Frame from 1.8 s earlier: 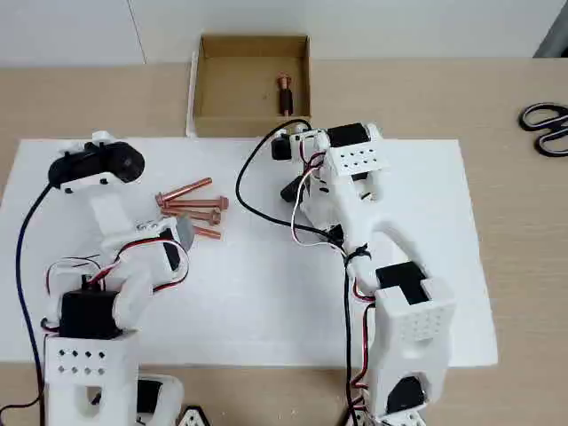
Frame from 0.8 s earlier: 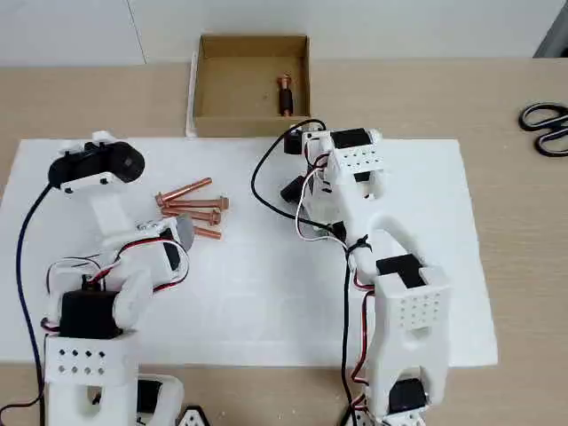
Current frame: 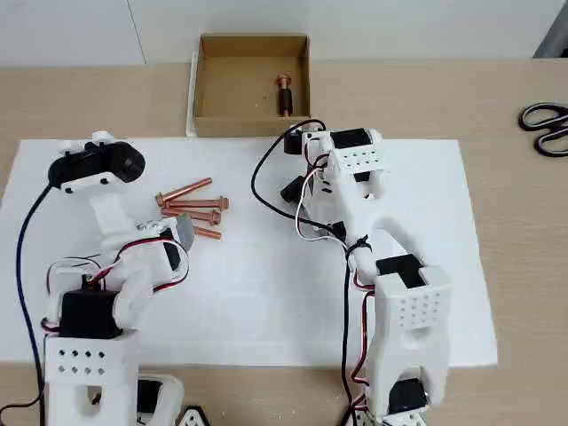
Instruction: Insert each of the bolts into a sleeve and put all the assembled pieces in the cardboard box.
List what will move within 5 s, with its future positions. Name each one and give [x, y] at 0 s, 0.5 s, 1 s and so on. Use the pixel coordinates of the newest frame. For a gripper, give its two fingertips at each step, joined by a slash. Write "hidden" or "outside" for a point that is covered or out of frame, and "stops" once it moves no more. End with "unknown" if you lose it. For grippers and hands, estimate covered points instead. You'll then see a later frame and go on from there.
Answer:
black sleeve: [341, 231] [341, 231] [341, 230] [342, 230] [355, 221] stops
right gripper: [328, 233]/[355, 226] [328, 233]/[353, 226] [330, 232]/[353, 226] [331, 231]/[352, 225] [339, 219]/[365, 213] [351, 203]/[374, 198] [359, 192]/[382, 188] [362, 183]/[387, 179] [398, 175]/[426, 173] [373, 200]/[405, 196] [354, 223]/[384, 217]

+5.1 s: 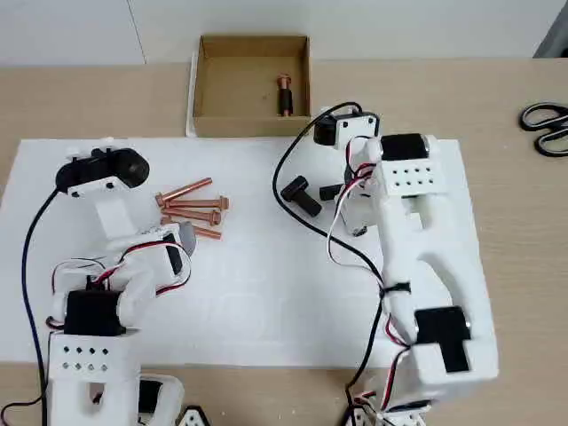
black sleeve: [355, 221] [355, 221] [355, 221] [357, 221] [361, 220] [367, 217] [369, 196] [372, 197] [373, 206] stops
left gripper: [155, 231]/[186, 228] [155, 231]/[186, 228] [155, 231]/[186, 228] [155, 231]/[186, 228] [155, 231]/[186, 228] [155, 231]/[186, 228] [155, 231]/[186, 228] [156, 233]/[187, 230] [147, 225]/[173, 220] [147, 221]/[167, 232] [152, 225]/[168, 239]
right gripper: [351, 227]/[381, 221] [347, 225]/[377, 218] [344, 223]/[373, 217] [346, 223]/[372, 217] [351, 222]/[373, 217] [359, 218]/[377, 214] [359, 194]/[379, 191] [361, 194]/[382, 191] [362, 203]/[382, 200] stops

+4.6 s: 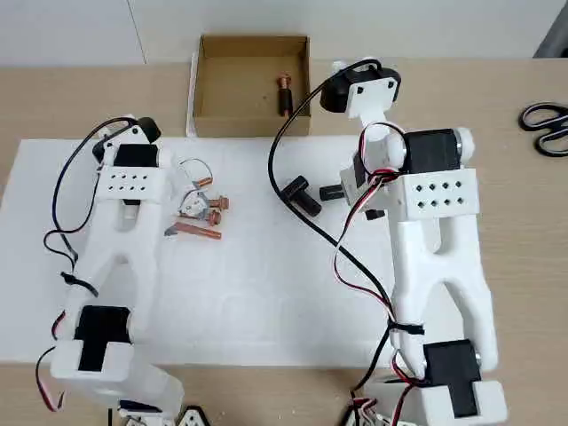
black sleeve: [373, 206] [373, 206] [373, 206] [373, 206] [373, 206] [373, 208] [372, 213] [372, 219] stops
copper bolt: [191, 228] [190, 236] [189, 243] [188, 248] [185, 233] [185, 222] [187, 219] [188, 216] [201, 228] [182, 236] [187, 254]
left gripper: [147, 220]/[166, 234] [153, 226]/[169, 241] [160, 232]/[172, 247] [166, 238]/[175, 251] [171, 228]/[185, 229] [174, 215]/[189, 213] [177, 212]/[193, 212] [181, 210]/[196, 211] [195, 222]/[210, 226] [176, 229]/[192, 232] [181, 246]/[196, 249]
right gripper: [362, 203]/[382, 200] [362, 203]/[382, 200] [362, 203]/[382, 200] [362, 203]/[382, 200] [362, 203]/[382, 200] [362, 205]/[382, 202] [362, 211]/[382, 207] [361, 216]/[382, 212] stops

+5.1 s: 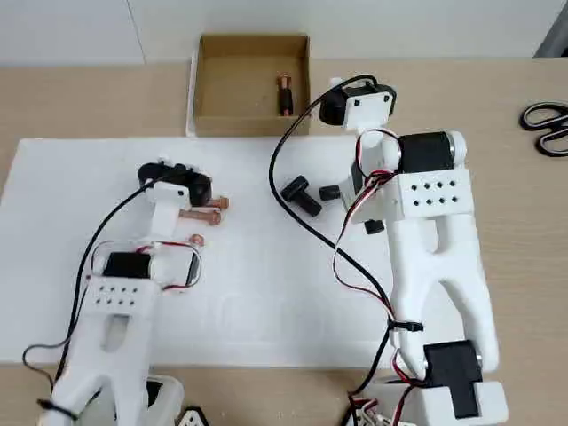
black sleeve: [372, 221] [372, 221] [372, 221] [372, 221] [376, 217] [386, 225] hidden hidden hidden hidden [330, 236]
copper bolt: [189, 258] [188, 262] [186, 265] [185, 269] [183, 265] [187, 250] [195, 225] [206, 197] [217, 170] [255, 172] [296, 180]
left gripper: [184, 250]/[199, 253] [183, 253]/[197, 256] [181, 255]/[195, 259] [180, 257]/[193, 262] [179, 253]/[192, 257] [181, 236]/[195, 238] [188, 212]/[204, 212] [198, 189]/[215, 189] [208, 166]/[227, 166] [247, 167]/[266, 169] [288, 173]/[306, 177]
right gripper: [361, 218]/[382, 214] [361, 218]/[382, 214] [361, 218]/[382, 214] [361, 218]/[382, 214] [364, 215]/[385, 211] [374, 226]/[396, 221] [373, 231]/[395, 225] [361, 225]/[382, 220] [349, 219]/[370, 215] [335, 226]/[355, 222] [319, 234]/[339, 229]

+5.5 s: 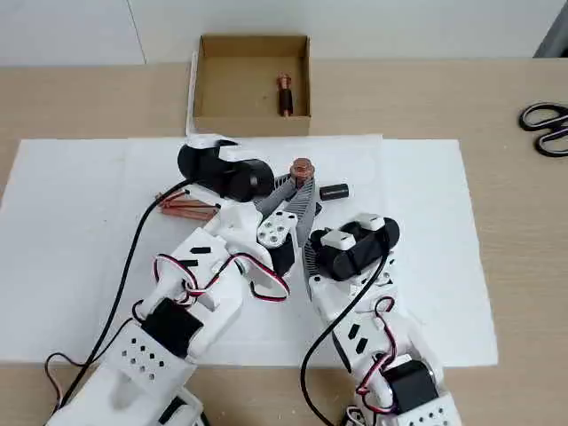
copper bolt: [301, 184] [302, 189] [309, 195] [308, 195] [308, 204] [308, 216] [307, 220] [306, 222] [306, 228] [307, 230] [309, 232]
left gripper: [292, 176]/[311, 179] [293, 182]/[312, 185] [301, 185]/[321, 190] [299, 186]/[318, 190] [300, 196]/[318, 200] [299, 212]/[317, 215] [298, 216]/[315, 220] [297, 218]/[315, 222] [297, 225]/[315, 230] [297, 228]/[318, 236] [296, 228]/[323, 244]

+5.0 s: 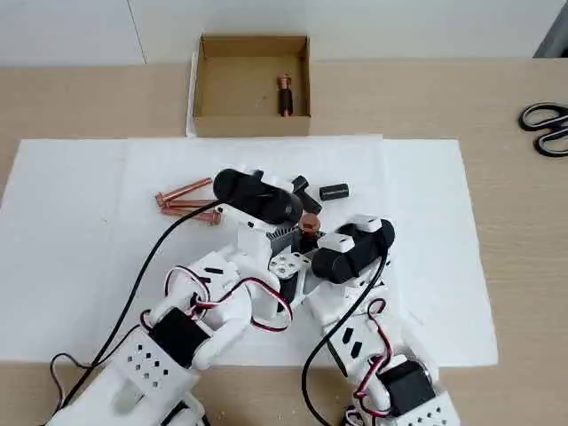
black sleeve: [310, 240] [312, 246] hidden hidden hidden hidden hidden [254, 106] [247, 111] [242, 114] [242, 114]
copper bolt: [309, 232] [311, 241] [351, 233] hidden hidden [258, 66] hidden [252, 103] [243, 108] [237, 111] [237, 111]
left gripper: [296, 228]/[323, 244] [257, 231]/[282, 249] [110, 216]/[154, 214] [112, 221]/[156, 219] [114, 227]/[158, 226] [115, 234]/[159, 233] stops
right gripper: [299, 242]/[321, 234] [297, 241]/[322, 233] [342, 233]/[363, 226] [326, 106]/[346, 100] [294, 69]/[312, 63] [258, 71]/[274, 65] [250, 83]/[282, 73] [250, 68]/[291, 54] [282, 51]/[329, 37] [338, 35]/[393, 22] [391, 27]/[454, 14]

